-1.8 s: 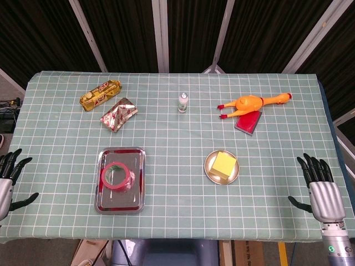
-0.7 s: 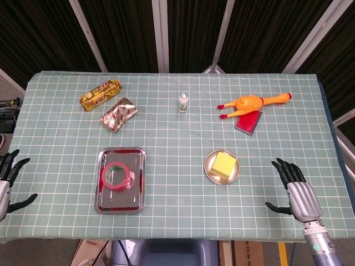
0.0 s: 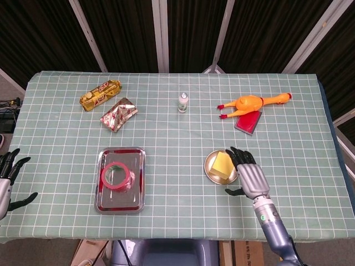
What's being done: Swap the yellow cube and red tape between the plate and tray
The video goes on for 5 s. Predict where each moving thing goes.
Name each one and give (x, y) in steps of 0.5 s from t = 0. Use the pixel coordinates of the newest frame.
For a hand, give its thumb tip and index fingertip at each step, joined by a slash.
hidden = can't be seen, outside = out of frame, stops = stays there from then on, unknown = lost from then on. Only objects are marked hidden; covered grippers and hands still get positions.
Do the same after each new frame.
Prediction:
yellow cube: (223, 166) (223, 166) (222, 166) (220, 160) (185, 152) (174, 155) stops
red tape roll: (116, 176) (116, 176) (116, 176) (116, 176) (116, 176) (116, 176) (116, 176) (116, 176) (116, 176) (117, 176) (124, 178)
left robot hand: (37, 193)/(30, 158) (35, 192)/(27, 157) (35, 192)/(26, 157) (36, 193)/(28, 158) (34, 191)/(25, 156) (33, 191)/(24, 155) (45, 193)/(40, 154) (85, 189)/(95, 151) (104, 191)/(117, 159) (116, 192)/(129, 164) (121, 193)/(135, 166)
right robot hand: (226, 190)/(226, 150) (211, 185)/(210, 147) (214, 180)/(215, 148) (211, 170)/(214, 148) (179, 162)/(179, 140) (176, 167)/(172, 131) (230, 176)/(228, 137) (286, 203)/(297, 162) (286, 202)/(298, 162) (286, 201)/(299, 162) (286, 200)/(301, 161)

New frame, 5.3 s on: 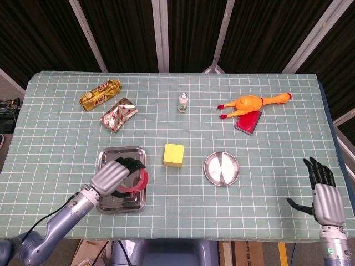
yellow cube: (174, 155) (174, 155) (174, 155) (174, 155) (174, 155) (173, 156) (173, 156) (150, 153) (123, 158) (117, 166) (115, 167)
red tape roll: (134, 180) (159, 187) (168, 192) (168, 196) stops
left robot hand: (129, 195)/(145, 167) (153, 201)/(172, 176) (165, 202)/(185, 178) (170, 192)/(191, 167) (174, 176)/(193, 151) (175, 171)/(190, 148) (175, 170)/(187, 150) (153, 165)/(162, 146) (126, 168)/(135, 149) (117, 182)/(129, 159) (109, 179)/(120, 150)
right robot hand: (287, 199)/(304, 160) (290, 198)/(308, 159) (291, 198)/(309, 159) (293, 197)/(311, 158) (294, 197)/(312, 158) (293, 197)/(312, 159) (293, 198)/(313, 159) (292, 197)/(312, 159) (291, 197)/(311, 159) (292, 197)/(311, 159) (287, 199)/(302, 160)

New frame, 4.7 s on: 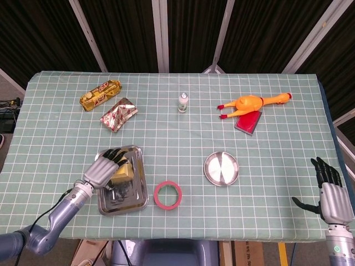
red tape roll: (168, 196) (168, 196) (168, 196) (168, 196) (168, 196) (168, 196) (168, 196) (174, 187) (212, 163) (222, 168) (222, 169)
left robot hand: (113, 187)/(128, 161) (106, 173)/(114, 142) (84, 180)/(85, 149) (66, 185)/(63, 154) (64, 183)/(59, 152) (66, 185)/(61, 153) (63, 183)/(57, 151) stops
right robot hand: (293, 198)/(311, 159) (282, 200)/(296, 160) (227, 216)/(221, 178) (182, 226)/(161, 189) (165, 218)/(148, 181) (168, 213)/(151, 177) (166, 211)/(153, 181) (171, 203)/(161, 175) (207, 178)/(200, 149) (217, 183)/(209, 150) (224, 181)/(217, 145)

